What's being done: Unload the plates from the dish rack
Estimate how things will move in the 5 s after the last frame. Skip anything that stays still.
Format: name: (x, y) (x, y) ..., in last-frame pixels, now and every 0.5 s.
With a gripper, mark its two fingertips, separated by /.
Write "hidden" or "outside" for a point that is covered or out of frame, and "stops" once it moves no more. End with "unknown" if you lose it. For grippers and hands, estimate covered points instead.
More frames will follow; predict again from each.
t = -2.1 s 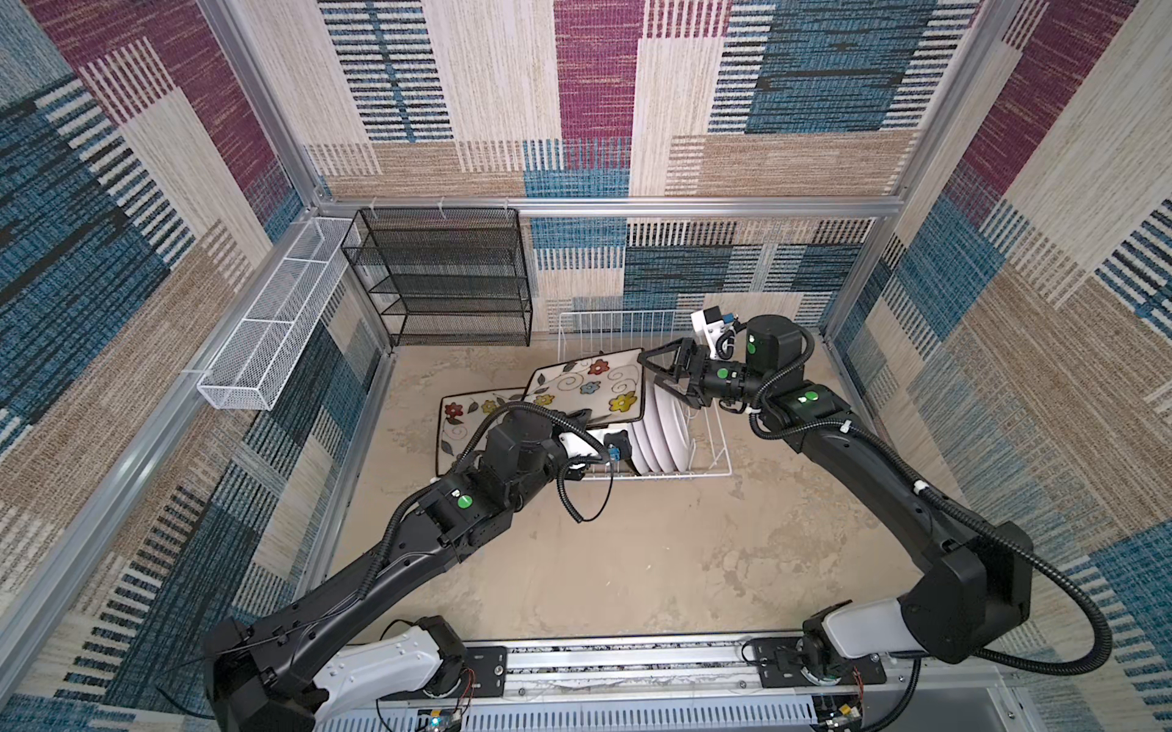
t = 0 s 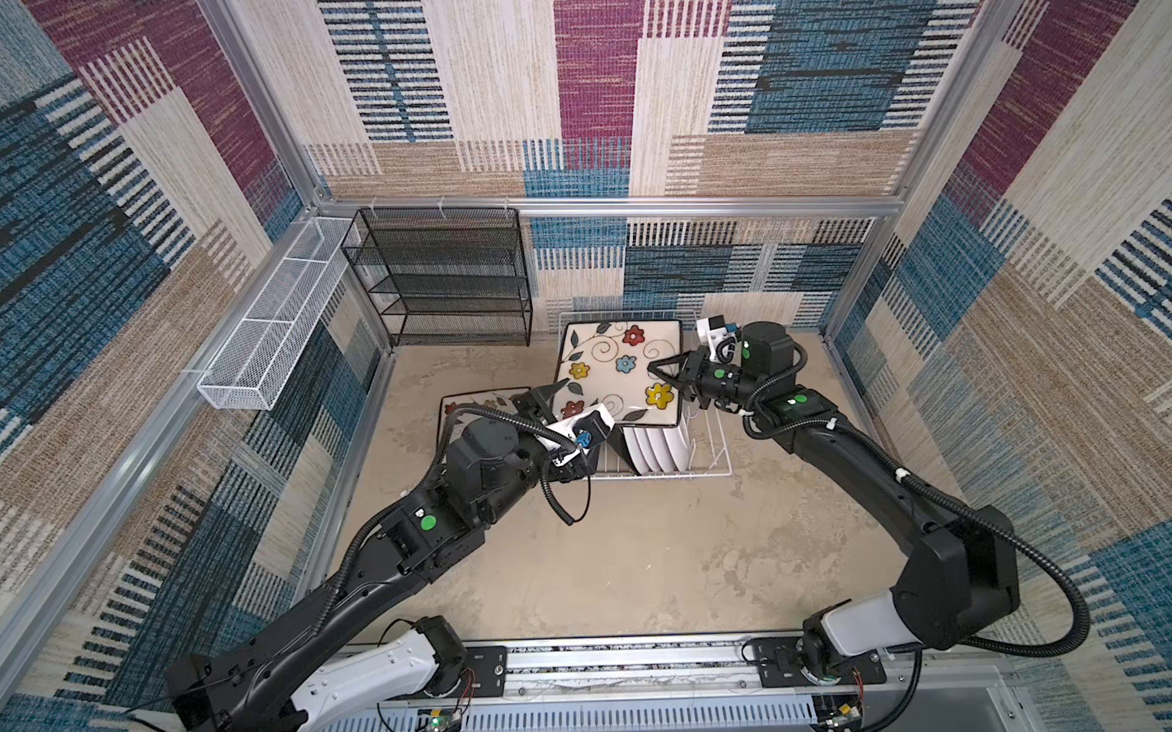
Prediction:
square floral plate: (619, 373) (632, 371) (632, 375) (630, 379) (624, 381) (624, 378) (624, 377) (617, 377) (595, 368) (533, 356) (487, 373)
robot's left gripper: (567, 381)/(600, 430) (519, 357)/(572, 387) (527, 377)/(567, 369) (563, 392)/(587, 378) (585, 394)/(596, 385) (594, 388)/(595, 386) (596, 389)/(597, 387) (586, 387)/(588, 385) (561, 376)/(565, 374) (503, 365)/(508, 364) (458, 377)/(463, 376)
robot's right gripper: (649, 366)/(651, 369) (663, 365)/(665, 368) (666, 366)/(668, 369) (662, 371)/(664, 374) (651, 372)/(653, 374) (651, 369)/(653, 372) (653, 368)/(658, 376) (664, 350)/(679, 362) (686, 356)/(714, 341) (670, 381)/(705, 354) (660, 395)/(695, 370)

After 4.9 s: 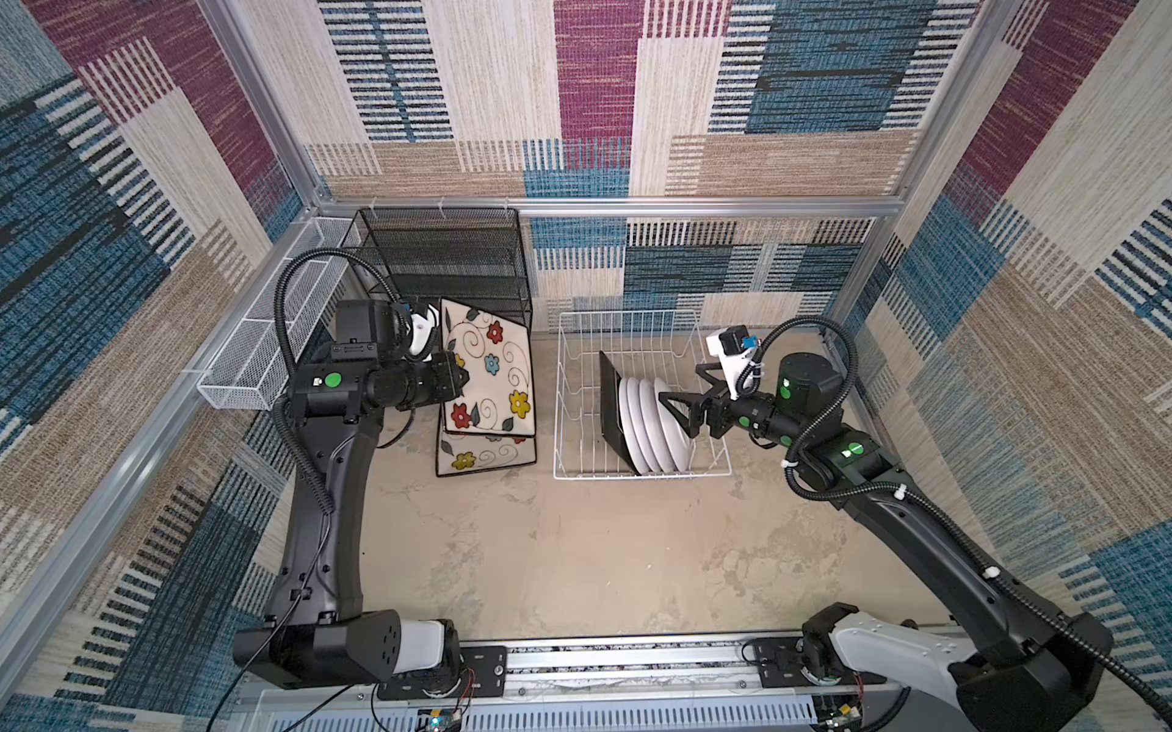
square floral plate: (487, 371) (487, 384) (486, 395) (483, 406) (482, 413) (483, 417) (486, 422) stops
robot's left gripper: (462, 377)/(467, 376) (461, 388)/(465, 387) (460, 398)/(464, 396) (456, 410)/(459, 408) (461, 419)/(464, 416) (457, 420)/(459, 417) (455, 423)/(458, 419) (450, 434)/(455, 428) (441, 440)/(447, 433) (435, 432)/(447, 419) (449, 406)/(471, 392)

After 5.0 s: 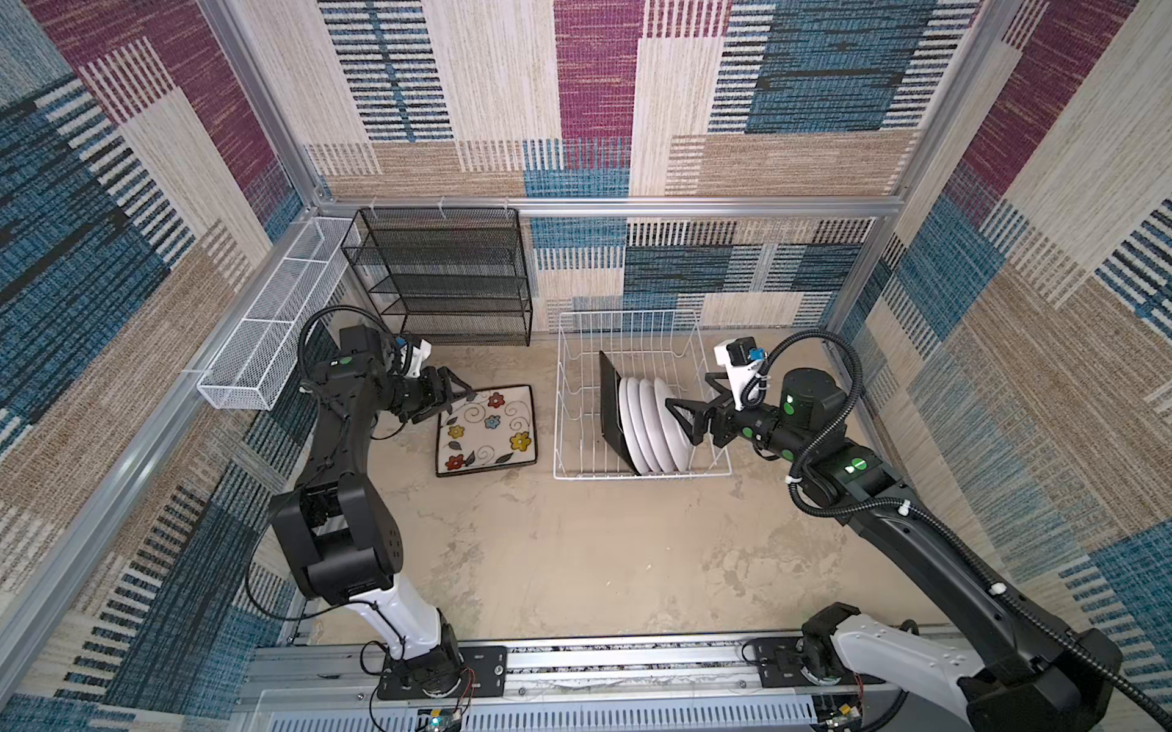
robot's left gripper: (449, 406)/(471, 392) (488, 372)/(517, 363) (525, 384)/(557, 377) (577, 410)/(606, 406) (595, 409)/(615, 406) (609, 406)/(618, 403) (615, 404)/(621, 402) (618, 403)/(621, 402) (617, 401)/(621, 400) (614, 389)/(617, 388) (606, 379)/(610, 378)
robot's right gripper: (667, 402)/(705, 378) (667, 390)/(705, 365) (660, 390)/(696, 371) (673, 401)/(709, 387) (689, 409)/(726, 402) (693, 413)/(730, 409) (689, 413)/(727, 408) (684, 411)/(722, 404) stops

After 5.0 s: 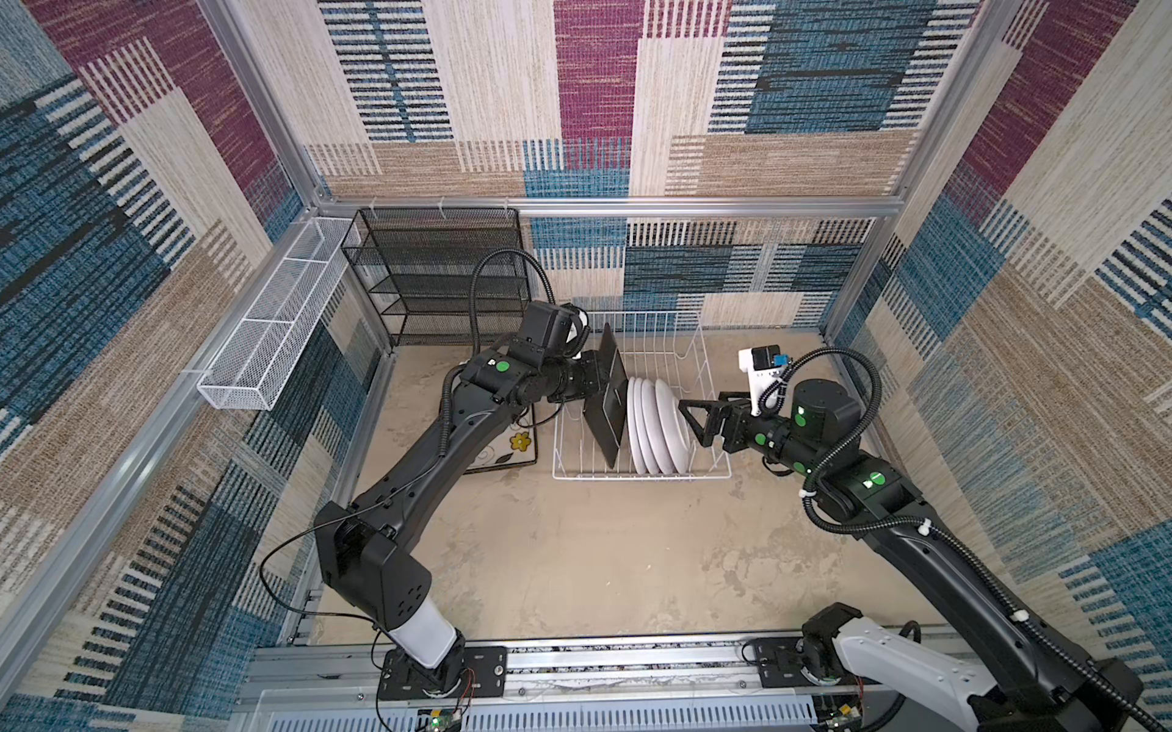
square black plate: (606, 397) (603, 384) (597, 371) (594, 366) (599, 366) (609, 374) (613, 387) (615, 388) (615, 386) (615, 383) (639, 359)
robot's left gripper: (606, 378)/(610, 378) (604, 368)/(607, 367) (601, 360)/(606, 360) (596, 357)/(600, 359) (592, 374)/(595, 378) (606, 401)/(608, 405) (610, 417)/(612, 422) (613, 420)/(614, 424) (613, 419)/(613, 424) (611, 408)/(615, 428) (589, 381)/(618, 426)
robot's right gripper: (680, 404)/(718, 396) (678, 400)/(716, 395) (676, 394)/(713, 395) (674, 382)/(710, 385) (689, 346)/(721, 357) (657, 340)/(682, 355) (643, 363)/(656, 373) (640, 375)/(648, 384) (643, 383)/(646, 387) (646, 377)/(648, 380) (672, 350)/(674, 353)

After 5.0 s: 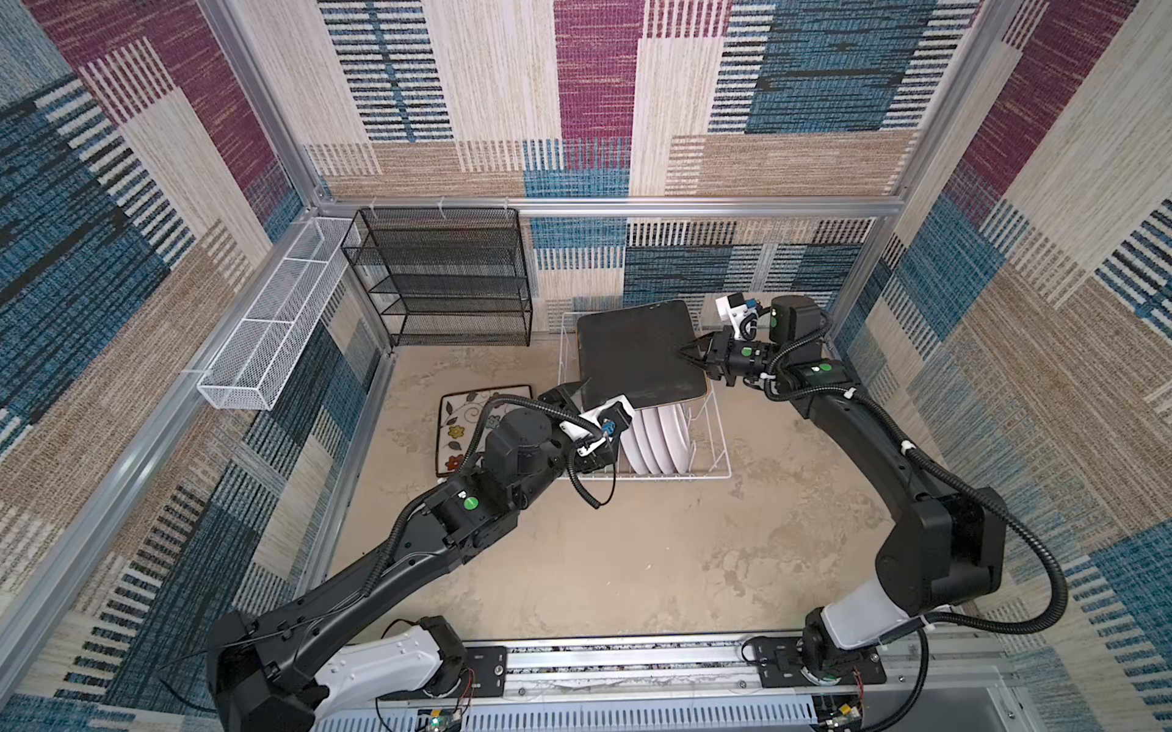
square black plate: (641, 357) (647, 361) (653, 364) (652, 370) (649, 373) (650, 376) (639, 374) (612, 366) (567, 361) (521, 367) (491, 388)
robot's left gripper: (587, 380)/(618, 424) (541, 360)/(587, 375) (562, 378)/(594, 370) (600, 388)/(619, 375) (616, 385)/(623, 378) (620, 382)/(621, 380) (613, 383)/(615, 381) (590, 368)/(594, 366) (540, 359)/(545, 358) (492, 370)/(498, 370) (470, 390)/(476, 389)
robot's right gripper: (673, 349)/(675, 352) (688, 356)/(690, 358) (692, 359)/(694, 361) (687, 362)/(688, 364) (679, 367)/(681, 369) (680, 369)/(681, 371) (686, 354)/(695, 364) (703, 352)/(730, 353) (702, 379)/(734, 358) (662, 409)/(692, 380) (637, 416)/(665, 386)

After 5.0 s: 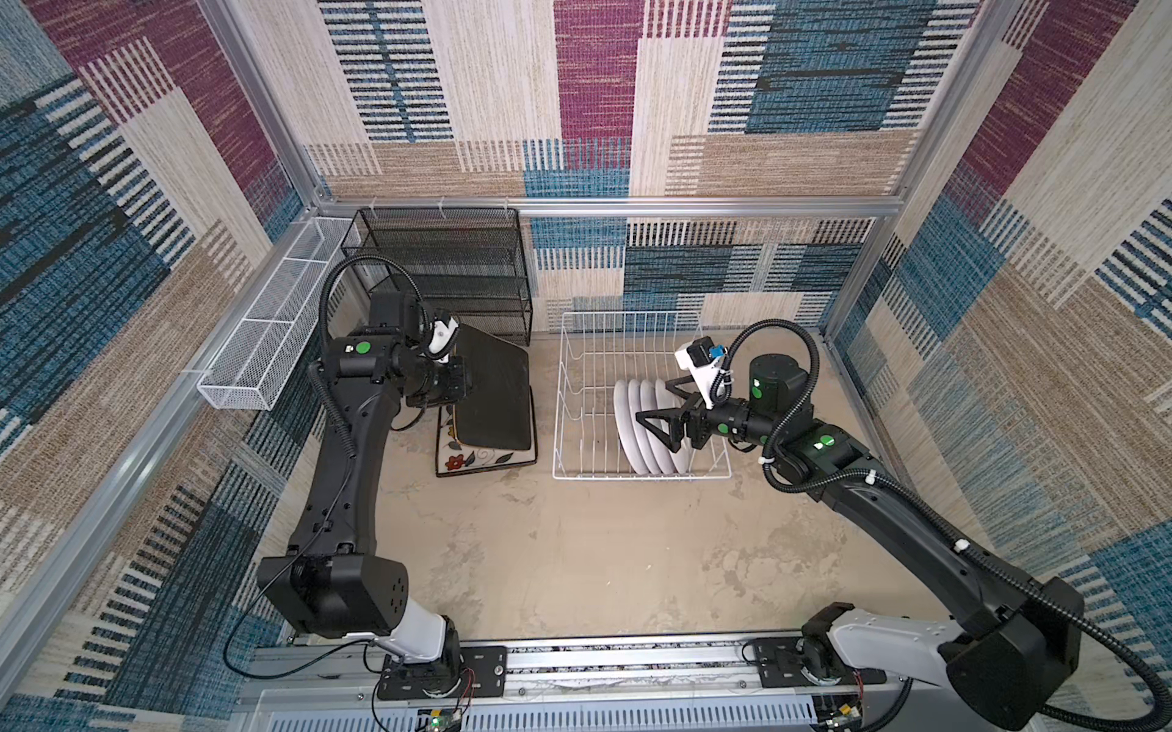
square black plate: (491, 388) (489, 395) (488, 402) (483, 407) (478, 410) (479, 415) (478, 418) (474, 422) (477, 424) stops
robot's left gripper: (470, 390)/(476, 389) (465, 393)/(470, 391) (462, 402)/(466, 400) (463, 410)/(466, 407) (455, 414)/(457, 412) (458, 418)/(460, 415) (456, 424)/(460, 420) (448, 432)/(455, 425) (442, 434)/(452, 424) (439, 434)/(451, 423) (428, 421)/(450, 410)

